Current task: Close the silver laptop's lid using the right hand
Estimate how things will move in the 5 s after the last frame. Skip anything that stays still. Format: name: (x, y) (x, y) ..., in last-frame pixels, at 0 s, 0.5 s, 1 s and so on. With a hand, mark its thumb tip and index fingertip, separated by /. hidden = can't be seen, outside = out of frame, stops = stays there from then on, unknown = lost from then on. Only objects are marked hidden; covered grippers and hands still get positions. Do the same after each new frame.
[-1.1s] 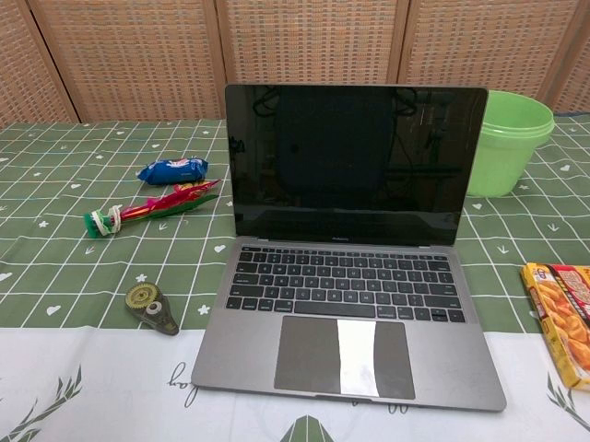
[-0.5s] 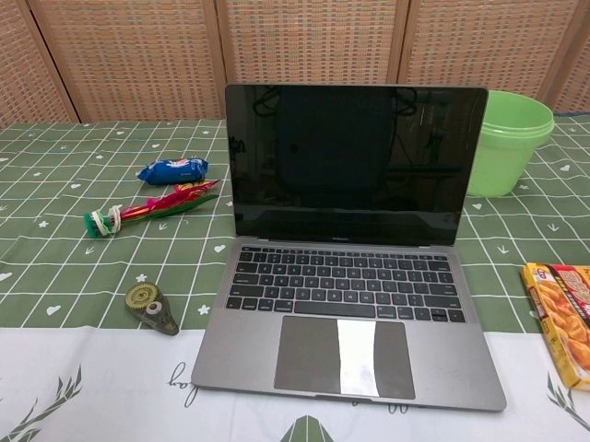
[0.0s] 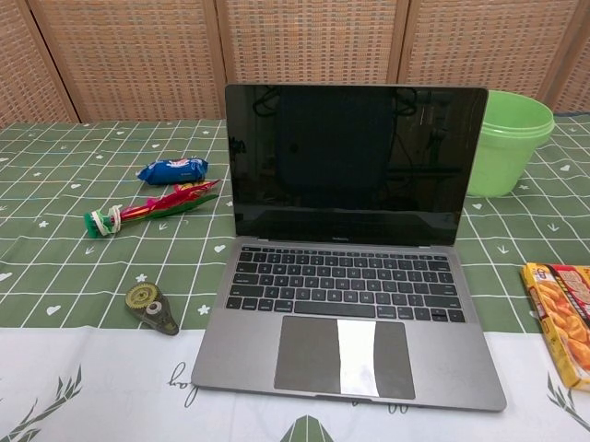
silver laptop: (350, 247) (350, 247) (350, 247) (350, 247) (350, 247) (347, 253) (345, 262) (345, 272) (344, 285) (342, 306) (338, 328)
black five-fingered robot hand: outside outside (504, 112)/(511, 51) (478, 120)/(478, 73) (463, 138)/(456, 93) (456, 134)/(444, 102) (454, 127)/(437, 108) (449, 128)/(426, 119) (442, 139)/(415, 137) (434, 166)/(404, 172) (425, 202)/(393, 209)

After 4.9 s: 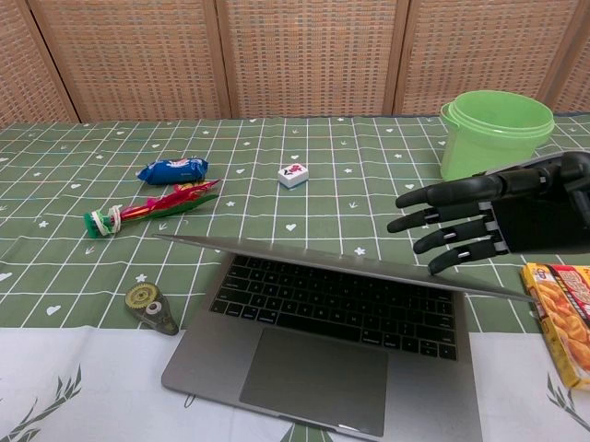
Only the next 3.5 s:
silver laptop: (338, 327) (335, 332) (332, 335) stops
black five-fingered robot hand: (428, 195)/(396, 203) (412, 231)/(383, 236) (402, 273)/(375, 272) (397, 290)/(372, 287) (400, 285)/(373, 280) (419, 239)/(387, 227) (468, 193)/(440, 143) (571, 232)/(542, 119)

